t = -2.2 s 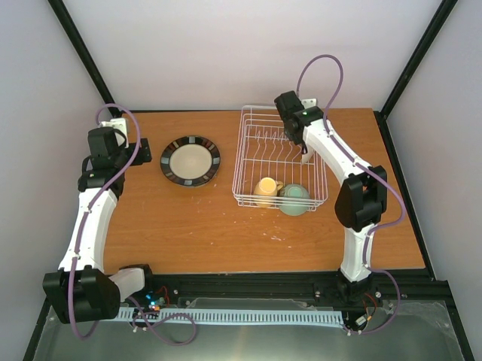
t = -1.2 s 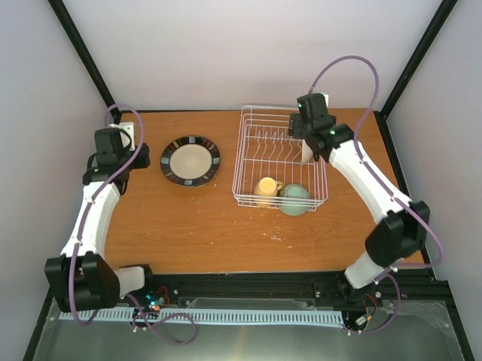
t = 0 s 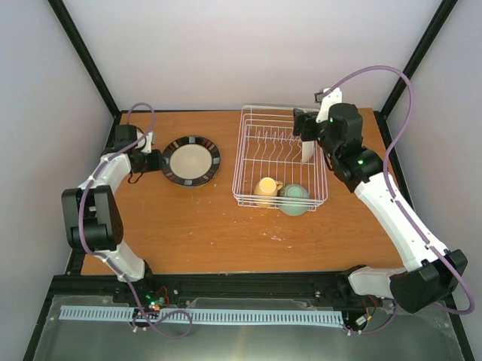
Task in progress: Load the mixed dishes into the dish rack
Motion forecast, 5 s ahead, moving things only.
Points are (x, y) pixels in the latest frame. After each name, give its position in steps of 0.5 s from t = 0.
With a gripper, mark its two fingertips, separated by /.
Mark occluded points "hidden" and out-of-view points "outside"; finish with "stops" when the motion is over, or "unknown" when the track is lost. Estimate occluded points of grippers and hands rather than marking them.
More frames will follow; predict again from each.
black-rimmed beige plate: (191, 161) (191, 161) (193, 160) (192, 159) (188, 158) (190, 161) (189, 164) (189, 165) (188, 169) (186, 170) (183, 193)
pink plate: hidden hidden hidden hidden hidden hidden hidden hidden (190, 155) (190, 155) (204, 147)
robot's left gripper: (158, 164)/(165, 162) (159, 165)/(165, 164) (164, 162)/(167, 162) (163, 157)/(164, 156) (159, 145)/(159, 145) (162, 147)/(162, 147) (162, 149)/(162, 149) (163, 148)/(163, 148) (165, 148)/(165, 148) (166, 147)/(166, 147) (164, 136)/(164, 136)
robot's right gripper: (295, 110)/(323, 108) (294, 111)/(322, 108) (293, 111)/(321, 108) (291, 111)/(318, 108) (276, 115)/(301, 111) (223, 139)/(237, 131) (194, 148)/(206, 136) (192, 153)/(203, 139) (197, 150)/(207, 137) (193, 161)/(198, 149) (193, 163)/(193, 161)

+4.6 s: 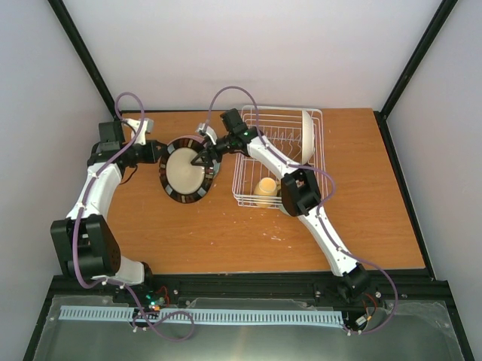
black-rimmed beige plate: (186, 170) (182, 201) (183, 202) (183, 202) (183, 202) (186, 200) (189, 193) (183, 179) (183, 159) stops
pink plate: (190, 155) (208, 144) (217, 138) stops
robot's left gripper: (166, 147)/(166, 147) (165, 135)/(165, 135) (162, 158)/(166, 157) (157, 166)/(165, 167) (155, 180)/(165, 181) (157, 187)/(167, 187) (170, 186)/(171, 186) (157, 158)/(157, 159) (157, 147)/(157, 148) stops
robot's right gripper: (191, 164)/(195, 153) (193, 162)/(193, 162) (196, 164)/(197, 161) (226, 135)/(229, 127) (238, 131)/(242, 123) (241, 132)/(245, 124) (241, 135)/(245, 127) (238, 135)/(241, 128) (230, 162)/(231, 152) (219, 170)/(219, 157) (217, 165)/(218, 151)

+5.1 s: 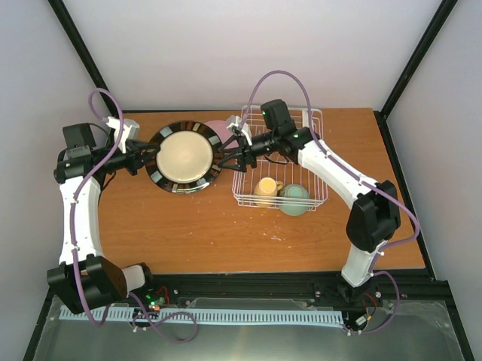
black-rimmed beige plate: (185, 156) (188, 159) (189, 159) (200, 158) (239, 141) (285, 119) (292, 125) (293, 129) (287, 134) stops
robot's left gripper: (159, 147)/(160, 148) (162, 148)/(162, 149) (162, 147)/(163, 148) (155, 139)/(164, 147) (120, 123)/(133, 124) (120, 125)/(131, 124) (124, 129)/(135, 128) (122, 130)/(133, 129) (120, 130)/(131, 129) (125, 134)/(137, 133) (152, 138)/(162, 137)
robot's right gripper: (218, 165)/(220, 151) (222, 162)/(225, 148) (207, 158)/(207, 156) (212, 164)/(213, 163) (255, 142)/(257, 141) (295, 137)/(298, 138) (298, 140)/(300, 141) (297, 142)/(299, 143) (289, 147)/(291, 148) (284, 135)/(298, 140) (296, 126)/(313, 132)

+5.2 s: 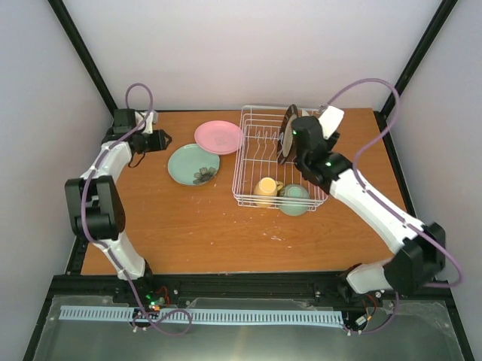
pink plate: (218, 138) (218, 138) (218, 138) (220, 138) (221, 139) (212, 131) (206, 124) (203, 121) (201, 120) (208, 121) (220, 119)
robot's left gripper: (163, 141)/(172, 140) (188, 128)/(197, 127) (189, 136)/(198, 134) (197, 137)/(206, 136) (204, 136)/(204, 136) (189, 107)/(190, 107) (176, 106)/(177, 106) (174, 110)/(175, 110) (172, 108)/(172, 108) (179, 105)/(180, 105) (167, 104)/(187, 109)
robot's right gripper: (311, 118)/(330, 127) (319, 116)/(339, 126) (321, 114)/(341, 124) (320, 113)/(340, 122) (320, 113)/(340, 122) (294, 115)/(313, 119) (249, 127)/(265, 124) (238, 123)/(251, 118) (229, 127)/(239, 125) (230, 124)/(230, 124) (237, 126)/(238, 126)

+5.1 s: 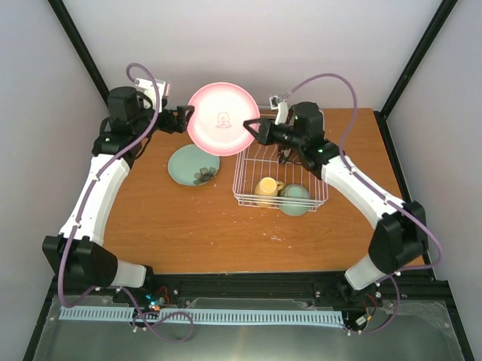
pink plate: (223, 119) (221, 122) (247, 121) (274, 120) (281, 125) (277, 128) (276, 129) (274, 132) (273, 135) stops
robot's left gripper: (164, 101)/(191, 108) (151, 111)/(181, 117) (123, 99)/(157, 100) (125, 108)/(158, 109) (124, 108)/(157, 109) (123, 108)/(157, 109) (125, 109)/(158, 111) (126, 110)/(159, 112) (126, 112)/(159, 113) (135, 114)/(165, 115) (143, 144)/(163, 141)
robot's right gripper: (245, 123)/(247, 123) (249, 123)/(251, 123) (286, 122)/(288, 123) (288, 130)/(291, 131) (292, 135)/(294, 136) (284, 137)/(286, 138) (279, 143)/(284, 144) (276, 148)/(279, 149) (275, 146)/(290, 150) (275, 134)/(298, 141) (284, 119)/(311, 128)

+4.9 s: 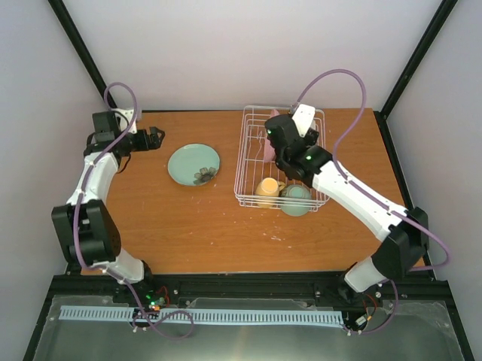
green plate with flower: (194, 165) (194, 165) (194, 165) (194, 165) (197, 165) (194, 131) (199, 126) (199, 126) (201, 131) (204, 130) (212, 132)
robot's left gripper: (141, 137)/(163, 134) (154, 170)/(162, 167) (165, 173)/(170, 170) (171, 168)/(175, 165) (177, 168)/(177, 167) (170, 132)/(170, 131) (171, 123)/(172, 123) (172, 123)/(172, 123) (175, 128)/(175, 128) (176, 128)/(177, 128) (166, 123)/(180, 126)
robot's right gripper: (281, 121)/(308, 129) (288, 113)/(316, 121) (290, 113)/(317, 121) (290, 113)/(317, 120) (290, 112)/(317, 120) (266, 123)/(285, 122) (242, 139)/(251, 134) (236, 139)/(238, 136) (222, 133)/(223, 131) (215, 132)/(215, 132) (222, 135)/(223, 135)

